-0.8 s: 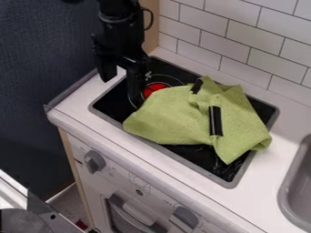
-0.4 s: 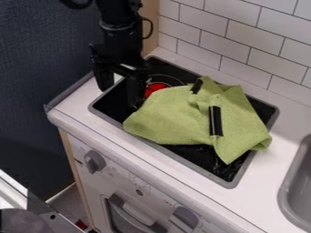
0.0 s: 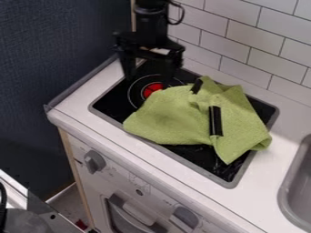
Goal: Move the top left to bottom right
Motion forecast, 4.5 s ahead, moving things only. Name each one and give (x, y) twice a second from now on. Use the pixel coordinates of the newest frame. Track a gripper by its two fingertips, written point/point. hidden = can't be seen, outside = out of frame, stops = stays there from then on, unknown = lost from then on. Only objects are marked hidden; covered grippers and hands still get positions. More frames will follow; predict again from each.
green cloth: (202, 118) (202, 118) (202, 119) (204, 123) (205, 127) (206, 131) (206, 134) (209, 138) (220, 147) (225, 151)
black robot gripper: (129, 79)/(165, 88) (160, 81)/(199, 90) (181, 95)/(213, 102) (191, 105)/(216, 110) (202, 115)/(219, 118) (212, 125)/(222, 126) (233, 150)/(242, 151) (258, 177)/(269, 178) (276, 186)/(289, 189) (269, 164)/(297, 179)

